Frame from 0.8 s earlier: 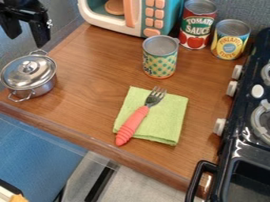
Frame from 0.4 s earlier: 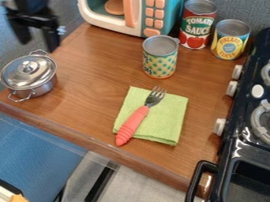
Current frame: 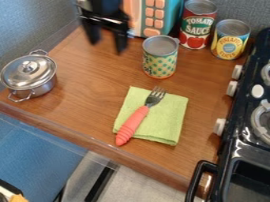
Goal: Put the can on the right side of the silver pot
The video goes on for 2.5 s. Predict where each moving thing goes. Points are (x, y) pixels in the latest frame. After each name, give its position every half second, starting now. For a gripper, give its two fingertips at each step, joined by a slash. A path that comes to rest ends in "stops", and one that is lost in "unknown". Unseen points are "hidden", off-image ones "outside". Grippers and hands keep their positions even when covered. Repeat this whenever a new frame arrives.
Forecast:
green dotted peas and carrots can: (160, 57) (160, 57) (160, 57) (158, 57) (140, 59) (117, 63)
black robot gripper: (94, 44)/(120, 53) (166, 45)/(192, 56) (186, 45)/(211, 58) (182, 50)/(206, 61) (160, 52)/(181, 64) (125, 52)/(142, 64)

